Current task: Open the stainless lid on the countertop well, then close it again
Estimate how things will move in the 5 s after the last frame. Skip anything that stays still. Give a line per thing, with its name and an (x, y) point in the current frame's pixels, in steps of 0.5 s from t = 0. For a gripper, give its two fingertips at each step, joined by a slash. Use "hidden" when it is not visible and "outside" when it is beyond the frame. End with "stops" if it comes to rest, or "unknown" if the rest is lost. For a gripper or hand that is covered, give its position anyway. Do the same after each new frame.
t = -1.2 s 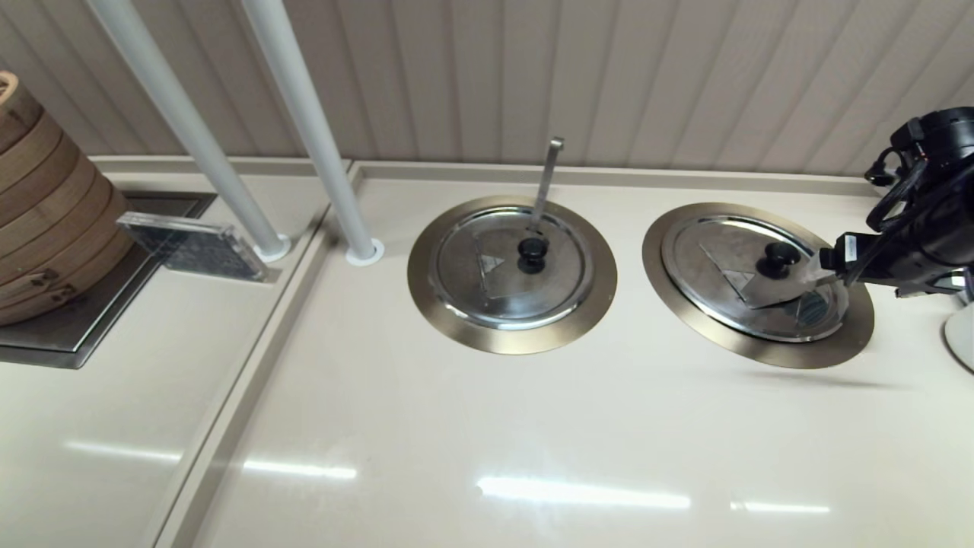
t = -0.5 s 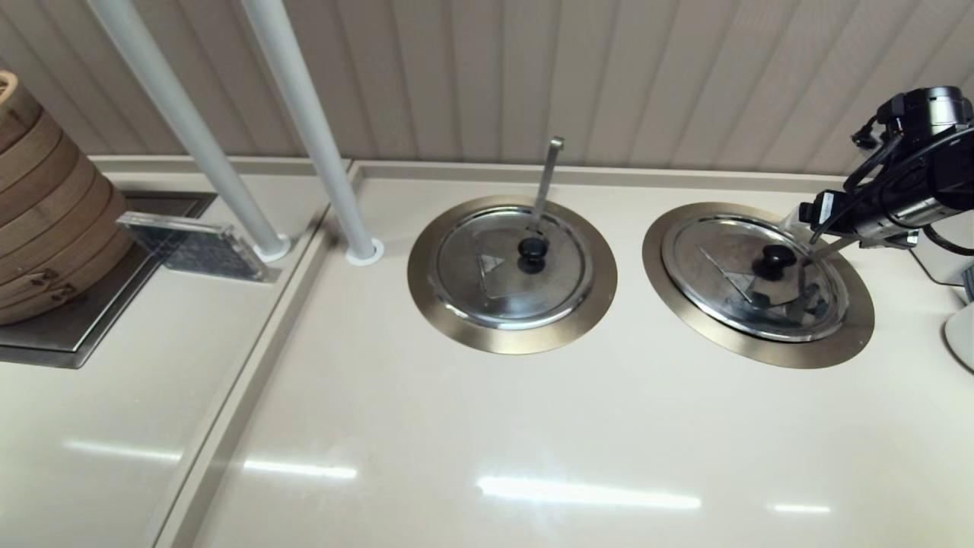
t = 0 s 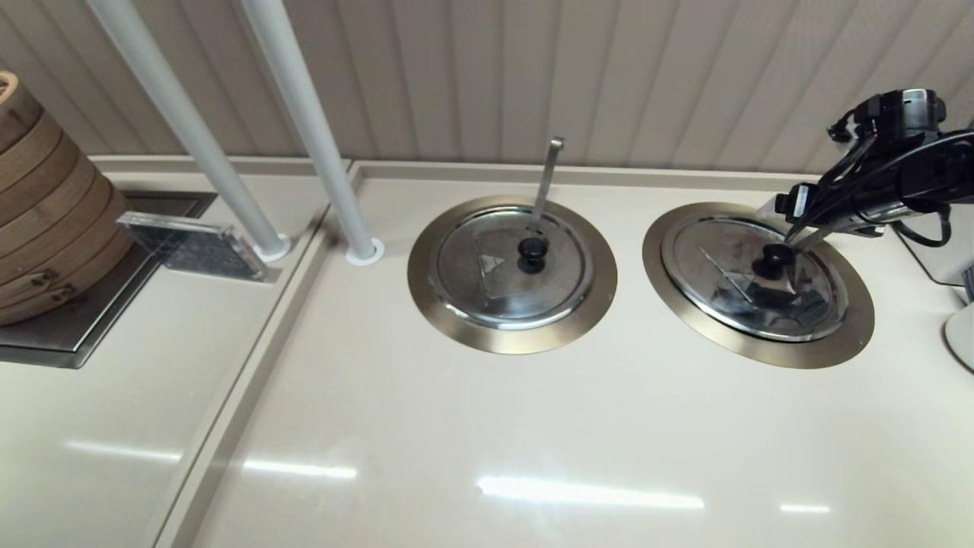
steel ladle with hooked handle: (823, 228) (801, 217) (779, 211) (758, 209) (759, 211) (780, 214) (794, 198) stops
robot's right gripper: (777, 214)/(852, 227) (759, 209)/(831, 221) (734, 207)/(803, 219) (722, 207)/(789, 218) (731, 209)/(801, 220) (744, 220)/(819, 229) (797, 200)/(889, 207) (970, 215)/outside outside outside outside

